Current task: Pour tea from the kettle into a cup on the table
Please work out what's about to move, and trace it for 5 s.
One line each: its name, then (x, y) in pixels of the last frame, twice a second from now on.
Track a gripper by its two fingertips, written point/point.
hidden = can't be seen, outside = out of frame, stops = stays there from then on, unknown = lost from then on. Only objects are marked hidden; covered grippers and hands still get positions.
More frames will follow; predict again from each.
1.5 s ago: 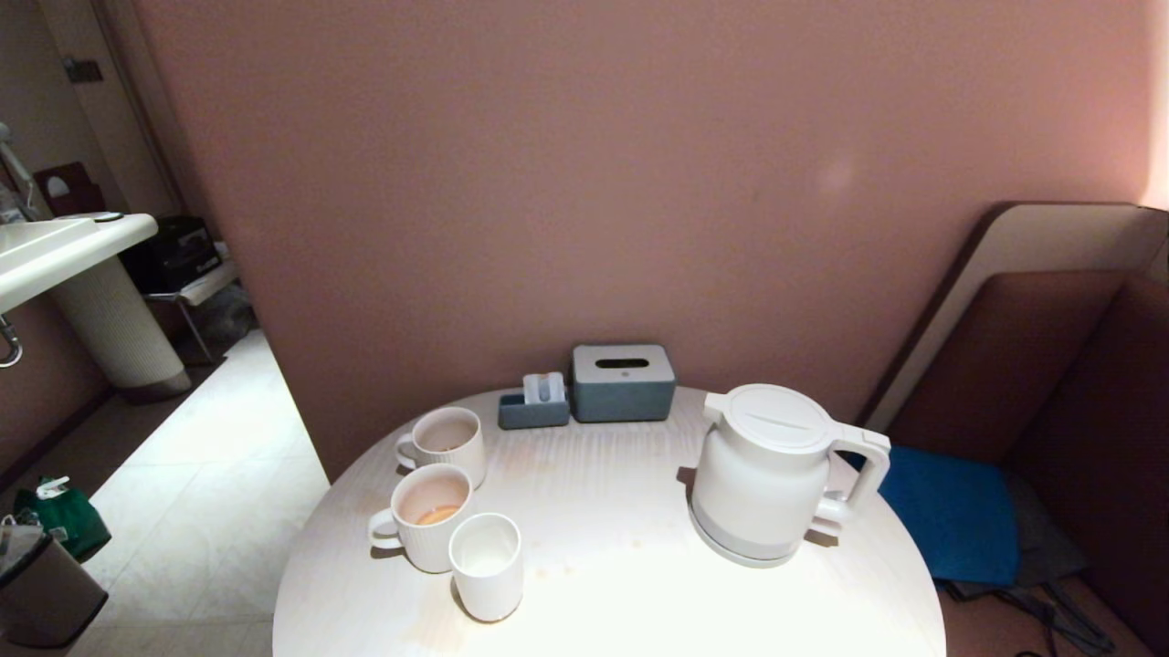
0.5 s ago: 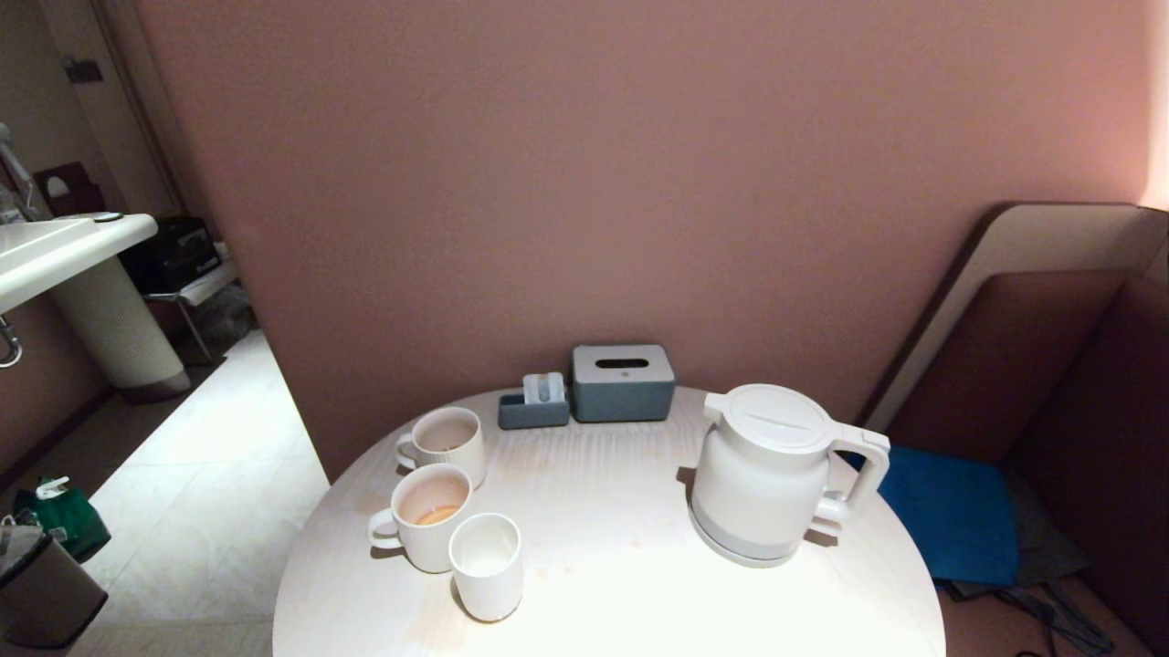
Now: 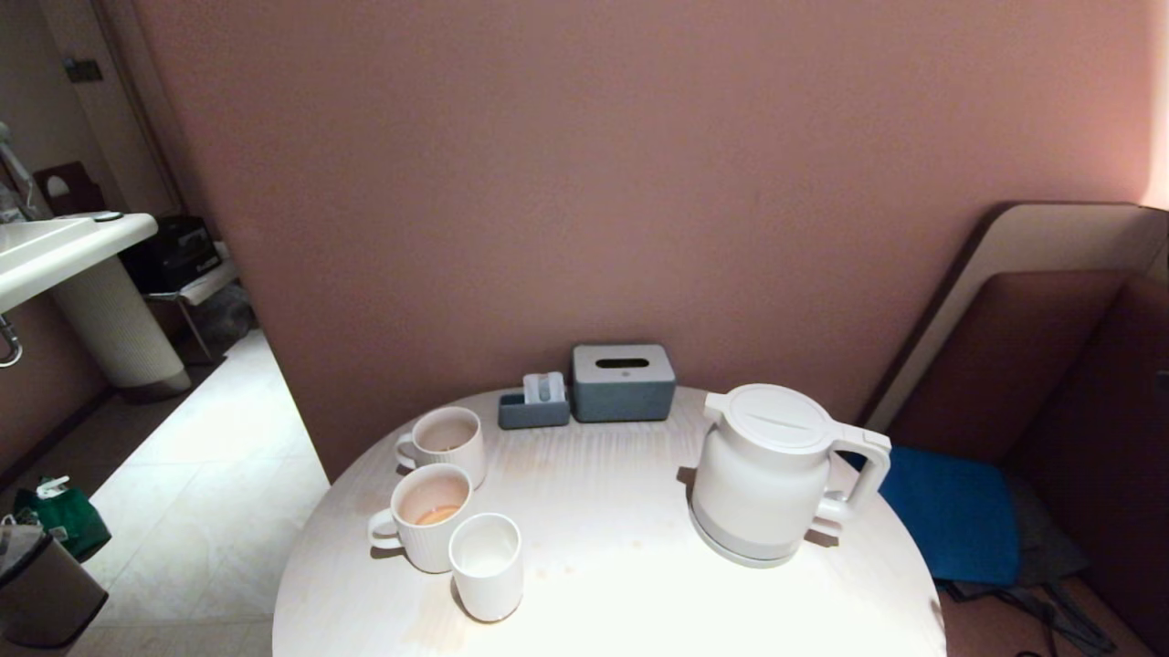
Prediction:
robot's right gripper: (1156, 368)/(1160, 368) (997, 558)/(1000, 558) (916, 593)/(919, 593) (894, 485)/(897, 485) (888, 508)/(891, 508) (882, 499)/(884, 499) (881, 496)/(884, 496) (875, 495)/(877, 495) (875, 496)/(878, 496) (848, 494)/(903, 498) (841, 470)/(922, 479)

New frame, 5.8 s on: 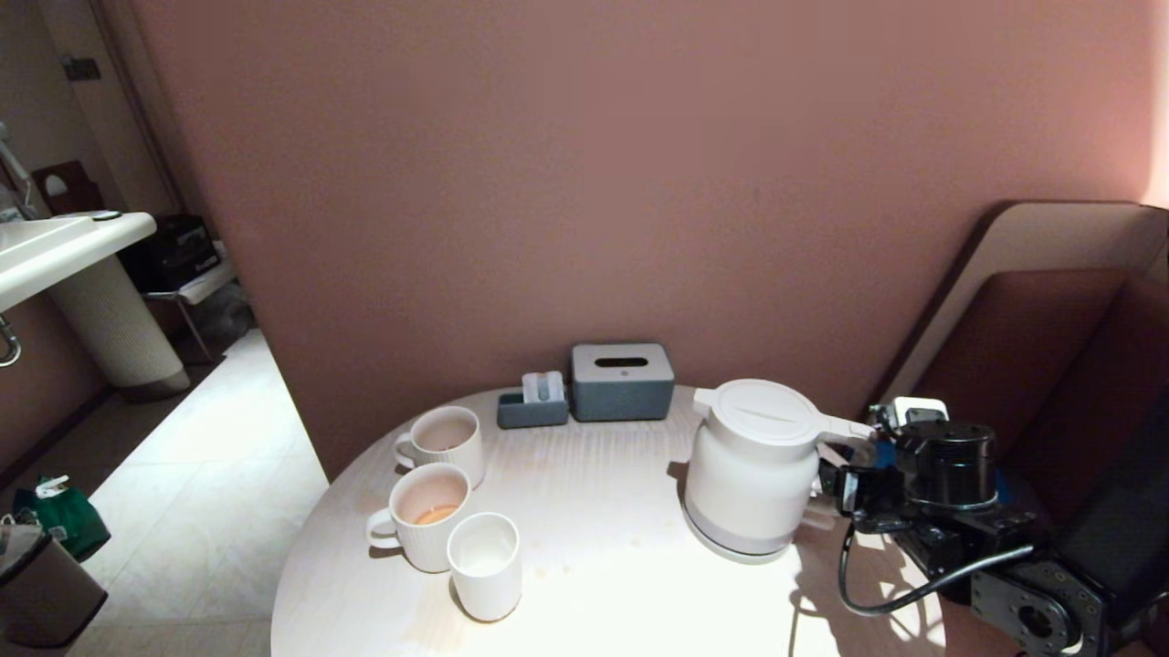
white electric kettle: (762, 465) (762, 465) (762, 465) (763, 465) (764, 465) (770, 449) (772, 419) (729, 412) (670, 453) (615, 513) (591, 531)
robot's right gripper: (820, 455)/(906, 465) (824, 443)/(913, 455) (825, 438)/(916, 451) (838, 442)/(894, 450) (856, 440)/(870, 442) (855, 414)/(869, 416) (863, 367)/(878, 369) (811, 329)/(825, 328) (728, 351)/(742, 346) (662, 411)/(675, 404) (641, 423)/(654, 415)

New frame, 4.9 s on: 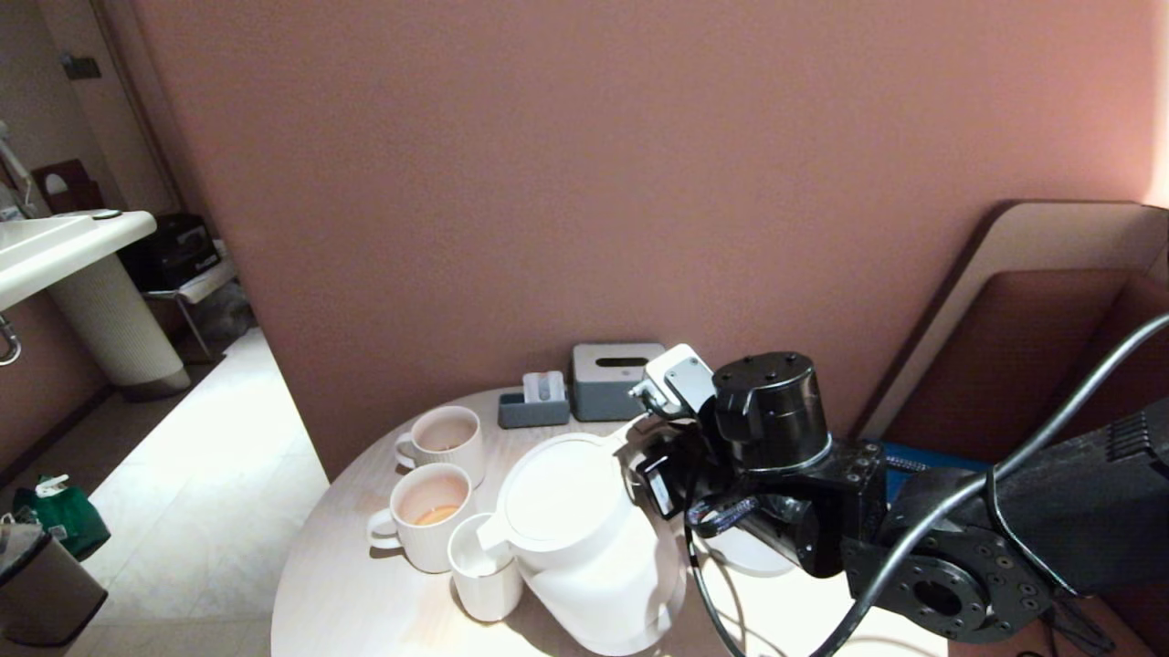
white electric kettle: (590, 537) (592, 518) (595, 499) (589, 484) (593, 469) (593, 464) (588, 465) (579, 469) (580, 474) (586, 472) (586, 463)
robot's right gripper: (643, 426)/(656, 419) (642, 401)/(654, 394) (645, 397)/(657, 388) (632, 378)/(644, 369) (628, 362)/(639, 353) (623, 351)/(633, 340) (607, 354)/(616, 342) (597, 358)/(605, 346) stops

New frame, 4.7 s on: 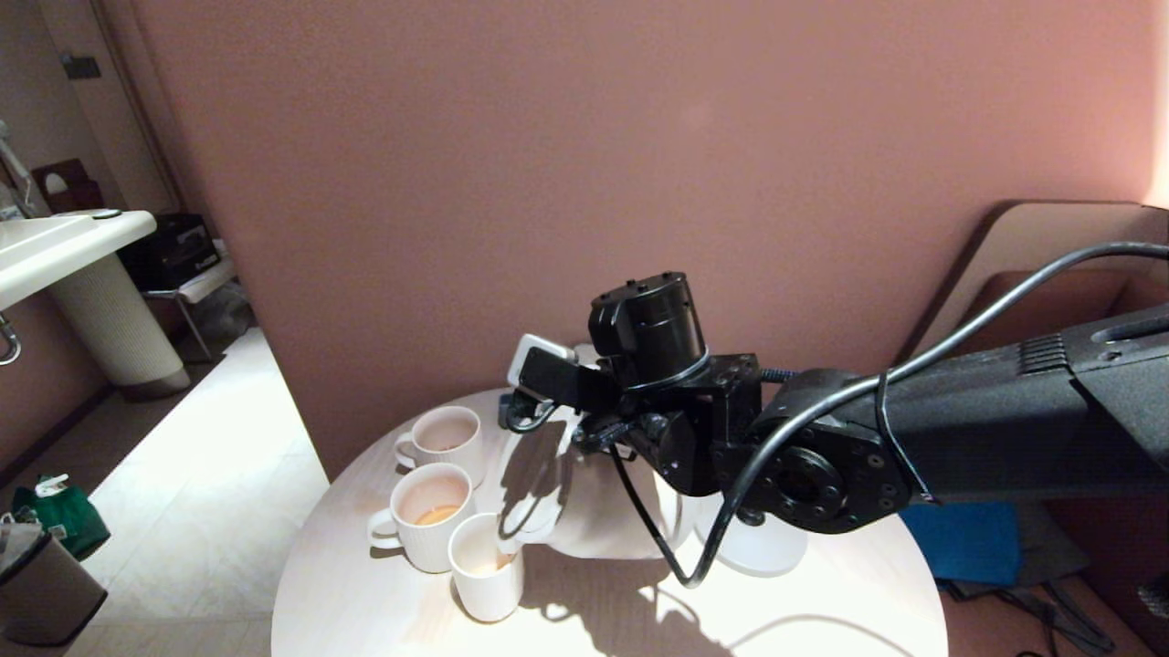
white electric kettle: (588, 471) (584, 460) (575, 454) (570, 452) (565, 449) (562, 449) (559, 449) (560, 449) (556, 452) (579, 475) (636, 449)
robot's right gripper: (598, 366)/(604, 353) (593, 357)/(598, 344) (585, 353)/(590, 340) (575, 348)/(580, 335) (570, 348)/(573, 335) (559, 346)/(563, 333) (557, 347)/(560, 334) (557, 348)/(560, 334) (555, 346)/(559, 332) (600, 377)/(607, 365) (667, 373)/(680, 368)

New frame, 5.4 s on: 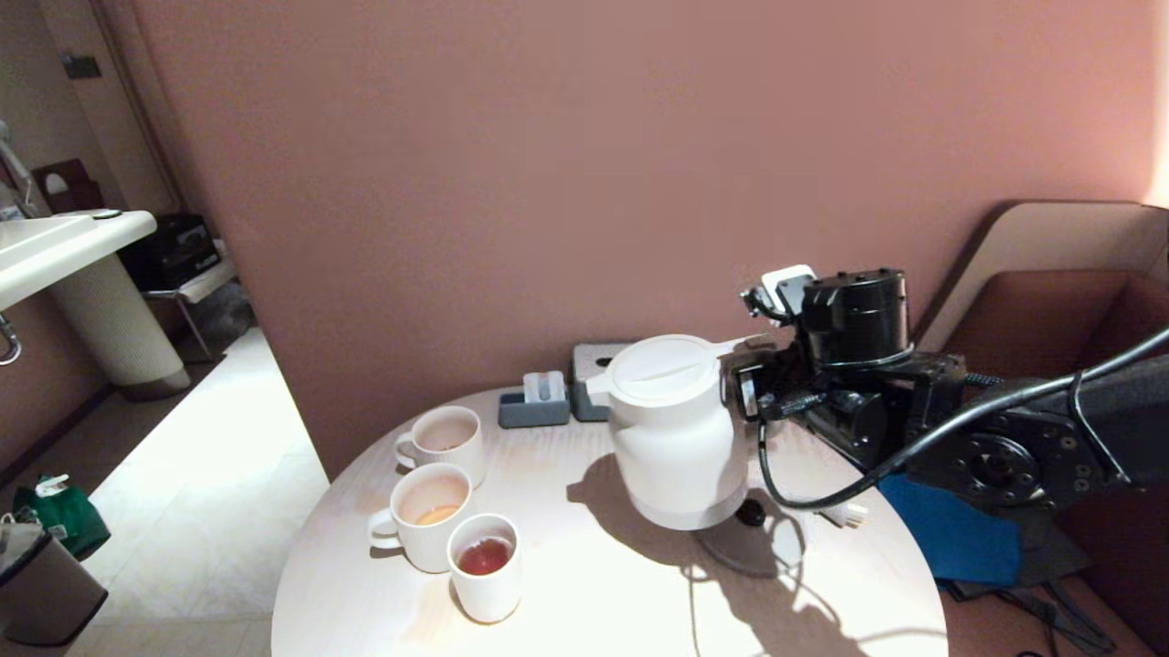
white electric kettle: (681, 429) (739, 435) (784, 451) (782, 472) (774, 472) stops
robot's right gripper: (757, 351)/(770, 349) (816, 375)/(829, 374) (861, 397)/(874, 397) (859, 420)/(871, 420) (846, 423)/(859, 424) (844, 433)/(856, 434) (848, 439)/(859, 439) (837, 440)/(872, 441) (834, 456)/(900, 457) (874, 470)/(963, 469) (1076, 484)/outside

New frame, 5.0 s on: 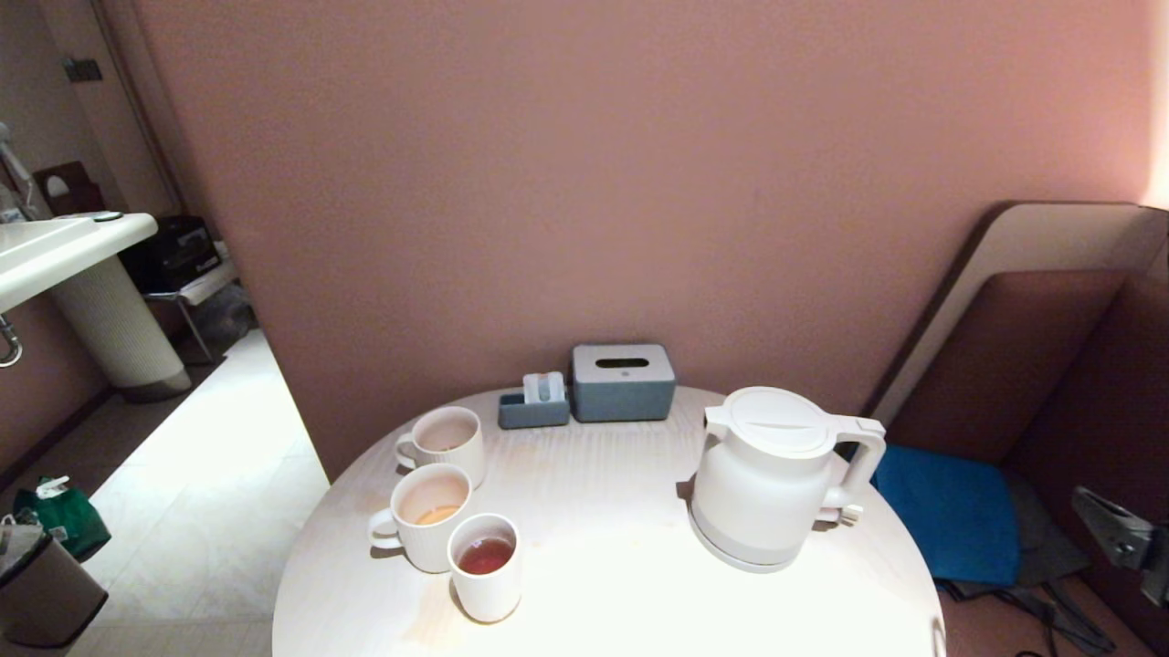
robot's left gripper: outside outside outside outside outside outside outside outside outside outside (38, 331)/(43, 330)
robot's right gripper: (1076, 484)/outside outside outside outside outside outside stops

